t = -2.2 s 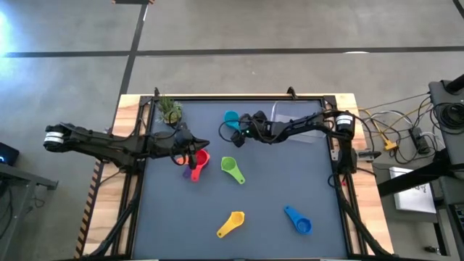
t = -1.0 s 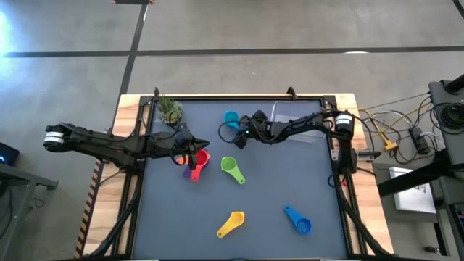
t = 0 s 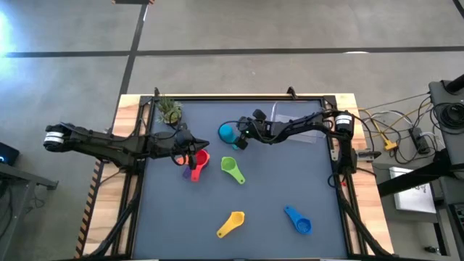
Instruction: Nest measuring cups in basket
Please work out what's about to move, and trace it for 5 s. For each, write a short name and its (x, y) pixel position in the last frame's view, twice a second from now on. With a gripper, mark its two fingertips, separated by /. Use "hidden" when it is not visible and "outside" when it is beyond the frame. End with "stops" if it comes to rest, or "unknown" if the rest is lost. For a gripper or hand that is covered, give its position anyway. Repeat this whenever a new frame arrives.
teal measuring cup: (228, 136) (228, 135) (227, 134) (227, 134) (227, 135) (235, 127) (241, 122) stops
robot's left gripper: (209, 143)/(209, 143) (209, 143)/(209, 143) (209, 143)/(209, 143) (208, 143)/(208, 143) (208, 144)/(208, 144) (209, 144)/(209, 144) (220, 145)/(220, 146) (235, 134)/(238, 145) (240, 127)/(244, 139) (245, 126)/(248, 138) (245, 125)/(248, 137)
robot's right gripper: (241, 125)/(241, 125) (232, 130)/(233, 127) (222, 135)/(229, 124) (220, 137)/(228, 125) (221, 134)/(227, 125) (220, 130)/(224, 119) (239, 125)/(238, 113) (238, 125)/(238, 112) (238, 125)/(238, 112) (237, 126)/(237, 112) (234, 124)/(234, 111)

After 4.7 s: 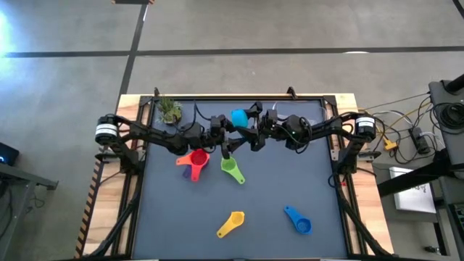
teal measuring cup: (241, 121) (238, 121) (236, 122) (232, 122) (219, 128) (200, 143) (196, 156) (196, 159) stops
robot's left gripper: (246, 126)/(248, 137) (246, 126)/(248, 136) (246, 130)/(247, 134) (243, 131)/(244, 135) (226, 136)/(228, 141) (190, 152)/(193, 156) (185, 162)/(188, 167) (186, 166)/(189, 171) (184, 160)/(188, 166) (204, 144)/(206, 152) (211, 151)/(213, 158)
robot's right gripper: (236, 125)/(236, 112) (232, 124)/(233, 111) (232, 126)/(232, 112) (231, 128)/(231, 110) (233, 129)/(234, 109) (240, 143)/(241, 124) (240, 145)/(241, 126) (241, 145)/(242, 126) (253, 140)/(255, 120) (260, 150)/(260, 131) (248, 153)/(250, 134)

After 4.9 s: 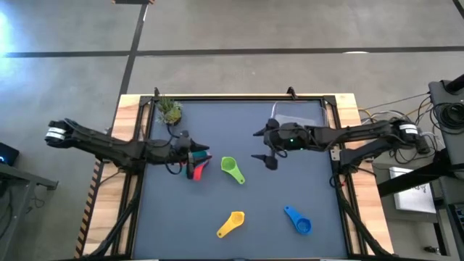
teal measuring cup: (196, 160) (196, 160) (196, 160) (196, 160) (196, 160) (196, 160) (196, 160) (196, 160) (196, 160) (196, 160) (185, 158)
green measuring cup: (232, 169) (232, 169) (232, 169) (230, 167) (220, 158) (204, 155) (204, 157) (205, 159) (205, 159) (202, 160) (190, 161)
red measuring cup: (199, 163) (199, 163) (199, 163) (199, 163) (199, 163) (199, 163) (199, 163) (199, 163) (199, 163) (199, 163) (187, 162)
coral orange measuring cup: (195, 159) (195, 159) (195, 159) (195, 159) (195, 159) (195, 159) (195, 159) (195, 159) (195, 159) (195, 159) (185, 156)
purple measuring cup: (196, 164) (196, 164) (196, 164) (196, 164) (196, 164) (196, 164) (196, 164) (196, 164) (196, 164) (196, 164) (186, 162)
robot's left gripper: (210, 149)/(211, 156) (222, 159)/(223, 167) (227, 166)/(227, 173) (227, 170)/(227, 170) (212, 160)/(212, 160) (199, 161)/(199, 161) (199, 157)/(199, 163) (217, 154)/(218, 163) (221, 152)/(222, 158) (214, 159)/(213, 165) (198, 161)/(198, 166)

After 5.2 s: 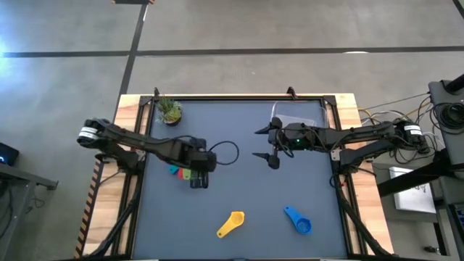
blue measuring cup: (299, 221) (299, 221) (299, 221) (299, 221) (299, 221) (299, 221) (299, 221) (298, 221) (297, 220) (289, 220) (289, 219)
robot's left gripper: (207, 164)/(207, 169) (216, 167)/(217, 173) (210, 157)/(211, 164) (211, 157)/(212, 163) (218, 165)/(219, 171) (222, 166)/(223, 172) (220, 173)/(220, 179) (219, 177)/(219, 183) stops
robot's right gripper: (253, 153)/(255, 133) (269, 166)/(268, 147) (270, 169)/(272, 151) (276, 207)/(275, 187) (291, 220)/(295, 200) (302, 227)/(306, 208) (306, 225)/(313, 206) (305, 224)/(308, 214) (307, 219)/(307, 218) (292, 220)/(292, 220) (279, 210)/(279, 210)

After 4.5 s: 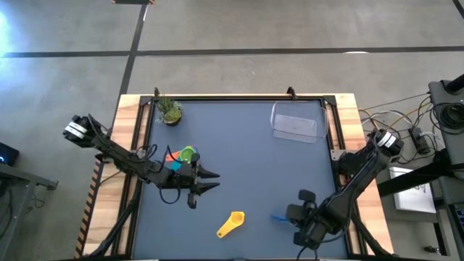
blue measuring cup: (289, 220) (289, 219) (289, 219) (287, 217) (288, 216) (286, 215) (264, 202) (236, 183) (225, 169) (218, 156) (210, 155)
robot's left gripper: (220, 177)/(219, 183) (220, 177)/(220, 184) (220, 177)/(220, 184) (220, 178)/(220, 184) (220, 178)/(220, 184) (220, 178)/(220, 184) (219, 178)/(218, 184) (210, 180)/(209, 187) (194, 173)/(193, 178) (192, 164)/(193, 169) (192, 155)/(195, 165)
robot's right gripper: (292, 220)/(292, 220) (279, 210)/(279, 210) (290, 217)/(290, 214) (295, 209)/(296, 202) (296, 206)/(298, 201) (294, 205)/(294, 204) (274, 194)/(274, 193) (248, 174)/(248, 174) (234, 156)/(234, 156) (228, 148)/(228, 148) (220, 146)/(220, 146)

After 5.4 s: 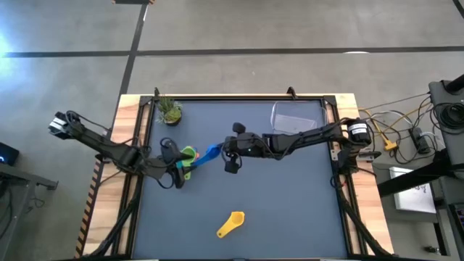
blue measuring cup: (207, 155) (207, 155) (198, 154) (189, 154) (185, 157) stops
robot's left gripper: (193, 157)/(197, 166) (196, 164)/(196, 164) (194, 161)/(194, 161) (185, 164)/(185, 164) (176, 164)/(176, 164) (177, 171)/(178, 172) (175, 172)/(178, 176) (187, 170)/(188, 178) (197, 178)/(199, 187) stops
robot's right gripper: (217, 146)/(218, 146) (217, 148)/(217, 147) (224, 152)/(225, 145) (230, 158)/(231, 151) (229, 159)/(230, 152) (227, 159)/(228, 152) (229, 161)/(229, 154) (243, 197)/(240, 191) (243, 210)/(240, 202) (239, 215)/(236, 208) (236, 215)/(234, 210)

